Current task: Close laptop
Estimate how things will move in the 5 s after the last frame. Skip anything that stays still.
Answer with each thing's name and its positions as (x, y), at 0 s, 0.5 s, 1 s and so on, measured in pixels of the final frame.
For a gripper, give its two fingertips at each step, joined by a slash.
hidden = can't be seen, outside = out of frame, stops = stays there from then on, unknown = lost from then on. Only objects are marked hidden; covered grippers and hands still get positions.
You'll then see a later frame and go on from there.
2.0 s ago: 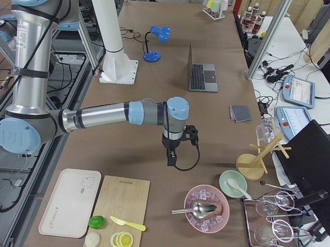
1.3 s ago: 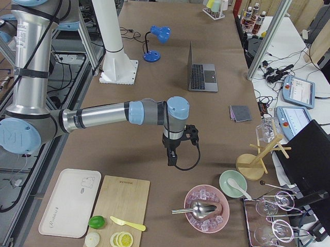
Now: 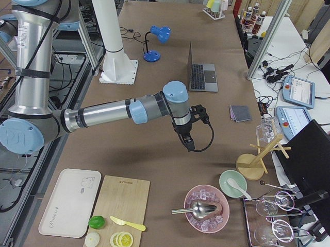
robot's left gripper: outside outside outside/(196, 4) (198, 9)/(194, 11) (192, 15)/(190, 16) (185, 21)/(184, 21) (182, 26)/(182, 26) (181, 37)/(181, 37) (180, 44)/(180, 44) (182, 47)/(182, 47) (183, 47)/(183, 47)
robot's right gripper: (183, 135)/(190, 150) (185, 127)/(193, 142) (189, 110)/(195, 124) (187, 92)/(190, 104) (180, 79)/(180, 89) (176, 72)/(176, 74) (175, 67)/(175, 67) (177, 65)/(177, 65) (183, 65)/(183, 65) (189, 66)/(189, 66) (190, 67)/(190, 67)

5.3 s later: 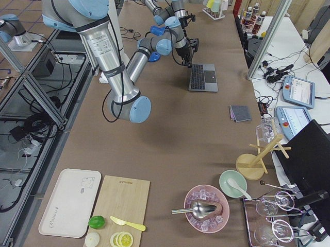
robot's left gripper: (186, 47)/(186, 47) (193, 46)/(193, 46) (201, 46)/(201, 46) (209, 48)/(209, 48) (213, 51)/(213, 51) (216, 51)/(216, 51) (214, 48)/(214, 48) (209, 54)/(209, 54) (209, 56)/(209, 56) (210, 59)/(210, 59) (210, 62)/(210, 62)
robot's right gripper: (190, 67)/(190, 67) (194, 68)/(194, 68) (199, 71)/(199, 71) (204, 73)/(204, 73) (208, 75)/(208, 75) (211, 75)/(211, 75) (211, 75)/(211, 75) (212, 75)/(212, 75) (212, 76)/(212, 76) (214, 78)/(214, 78) (215, 82)/(215, 82)

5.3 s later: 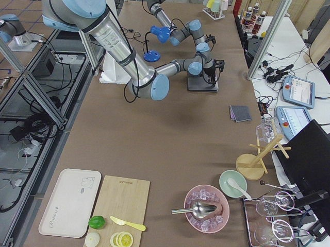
robot's left gripper: (209, 64)/(209, 64) (208, 65)/(208, 65) (209, 65)/(209, 65) (210, 58)/(210, 58) (201, 38)/(201, 38) (198, 21)/(197, 21) (196, 3)/(194, 7) outside/(185, 3) outside/(181, 1) outside/(179, 0) outside
robot's right gripper: (215, 84)/(215, 84) (213, 84)/(213, 84) (214, 82)/(214, 82) (215, 77)/(215, 77) (208, 79)/(208, 79) (202, 92)/(202, 92) (195, 109)/(197, 118) (176, 138)/(178, 154) (161, 158)/(164, 175) (159, 157)/(162, 175) (160, 156)/(162, 173)

